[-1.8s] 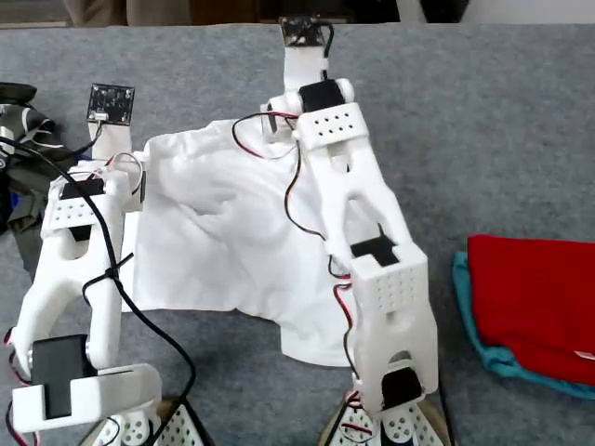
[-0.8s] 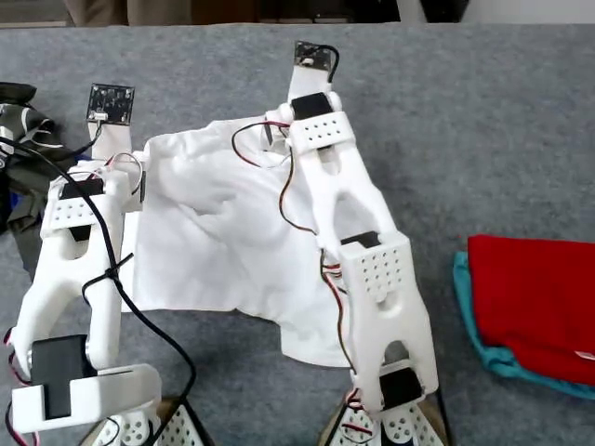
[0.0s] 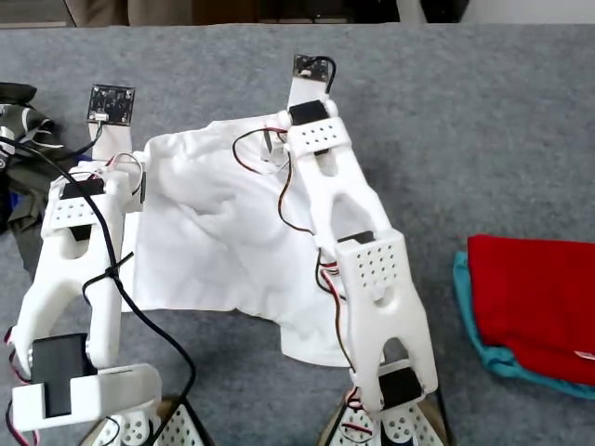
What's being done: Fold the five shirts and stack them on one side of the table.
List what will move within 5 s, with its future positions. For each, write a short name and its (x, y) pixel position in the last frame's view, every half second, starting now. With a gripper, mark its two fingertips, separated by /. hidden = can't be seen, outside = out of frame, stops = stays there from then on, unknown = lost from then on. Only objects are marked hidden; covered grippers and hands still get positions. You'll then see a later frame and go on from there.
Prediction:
right gripper: (284, 131)/(310, 136) (284, 135)/(310, 139) (285, 139)/(310, 143) (288, 140)/(308, 143) (294, 140)/(306, 141) (292, 135)/(305, 134) (285, 130)/(304, 130) (284, 136)/(305, 137) (287, 137)/(304, 136) (293, 134)/(303, 134) (296, 133)/(303, 132)

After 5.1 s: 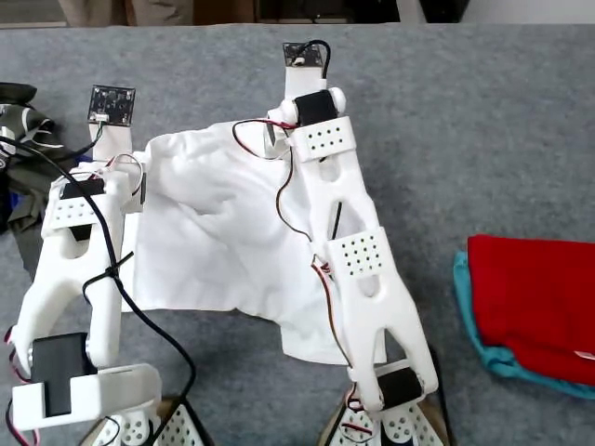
white T-shirt: (257, 230) (257, 230) (257, 230) (257, 230) (255, 227) (252, 225) (250, 224) (248, 220) (247, 213) stops
left gripper: (144, 157)/(139, 157) (144, 157)/(139, 157) (142, 153)/(137, 153) (141, 152)/(136, 152) (123, 143)/(117, 143) (109, 135)/(104, 136) (107, 131)/(101, 132) stops
right gripper: (296, 133)/(303, 132) (297, 138)/(302, 138) (297, 138)/(302, 138) (307, 134)/(312, 133) (314, 118)/(320, 117) (313, 117)/(318, 116) (308, 128)/(314, 127) (308, 124)/(313, 123) (309, 109)/(315, 108) (309, 99)/(314, 98) (298, 107)/(305, 106)

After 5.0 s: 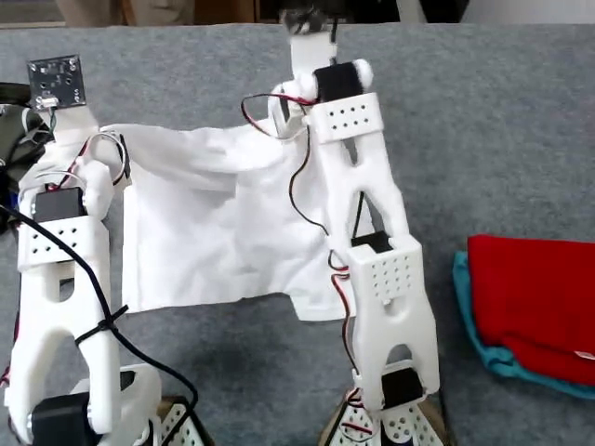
right gripper: (298, 107)/(305, 106) (298, 98)/(306, 97) (284, 109)/(299, 105) (277, 121)/(298, 116) (293, 118)/(317, 114) (297, 118)/(320, 115) (298, 121)/(319, 118) (296, 122)/(315, 119) (294, 122)/(311, 119) (301, 131)/(311, 129) (306, 125)/(311, 125)

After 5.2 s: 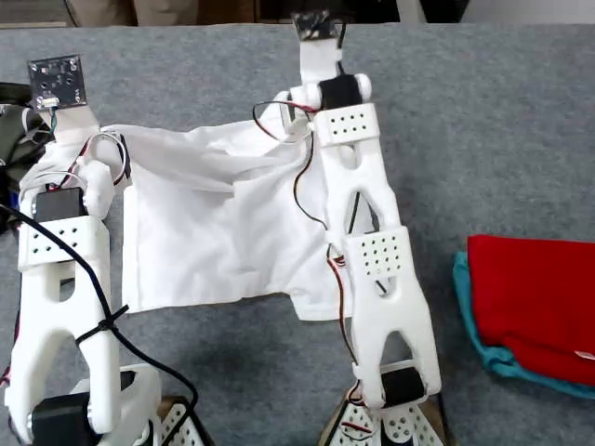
white T-shirt: (245, 210) (238, 196) (236, 212) (233, 229) (227, 236) (228, 221) (241, 184) (240, 183) (240, 197) (242, 176) (244, 156)
left gripper: (105, 133)/(99, 134) (76, 100)/(70, 102) (86, 147)/(79, 148) (96, 194)/(89, 194) (103, 233)/(96, 232) (98, 243)/(90, 242) (61, 232)/(54, 231) (0, 238)/(0, 241) (21, 189)/(16, 190) (124, 199)/(97, 188) (228, 209)/(178, 186)
right gripper: (307, 110)/(312, 109) (319, 66)/(325, 64) (296, 108)/(311, 103) (274, 150)/(296, 142) (260, 176)/(276, 170) (277, 158)/(284, 155) (335, 84)/(343, 82) (381, 34)/(393, 26) (393, 53)/(407, 45) (408, 74)/(429, 71) (423, 95)/(451, 98)

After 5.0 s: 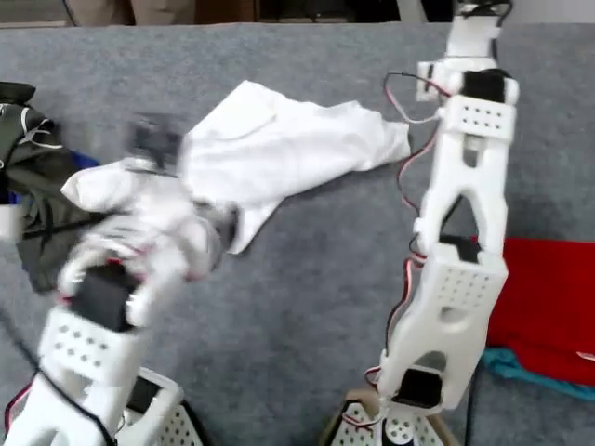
white T-shirt: (244, 156) (244, 156) (244, 156) (244, 156) (244, 156) (244, 156) (223, 157) (213, 195) (204, 225) (200, 226) (191, 222)
left gripper: (228, 209)/(178, 186) (277, 226)/(244, 215) (266, 218)/(236, 206) (263, 218)/(240, 210) (259, 218)/(244, 213) (248, 205)/(242, 203) (232, 144)/(226, 142) (179, 130)/(168, 124) (141, 114)/(126, 104) (168, 89)/(155, 83) (142, 80)/(133, 78)
right gripper: (423, 95)/(451, 98) (447, 93)/(475, 99) (448, 93)/(476, 99) (447, 93)/(475, 100) (445, 94)/(473, 100) (433, 95)/(461, 99) (322, 118)/(344, 115) (357, 87)/(384, 83) (375, 98)/(407, 89) (306, 246)/(334, 217) (243, 236)/(256, 223)

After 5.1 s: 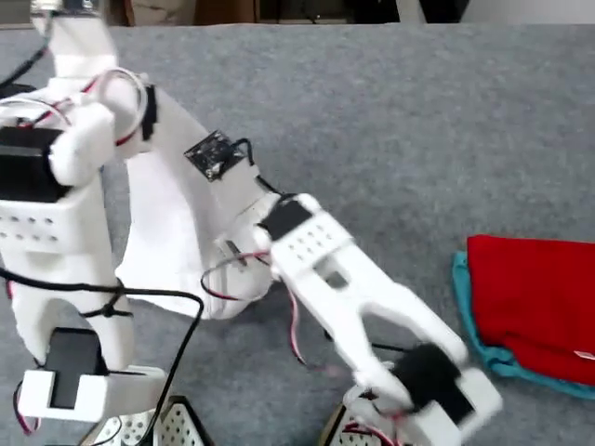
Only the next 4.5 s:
white T-shirt: (188, 221) (201, 186) (207, 155) (200, 223) (218, 245) (252, 200) (255, 196) stops
left gripper: (135, 79)/(125, 78) (102, 81)/(93, 81) (53, 126)/(41, 121) (26, 232)/(12, 227) (78, 244)/(66, 242) (155, 179)/(147, 177) (152, 167)/(145, 166) (144, 165)/(137, 164) stops
right gripper: (234, 233)/(244, 225) (277, 167)/(284, 164) (339, 113)/(348, 108) (370, 153)/(383, 141) (342, 172)/(354, 162) (305, 136)/(312, 133) (313, 113)/(324, 109) (274, 150)/(292, 142) (255, 182)/(275, 173) (256, 183)/(274, 175)

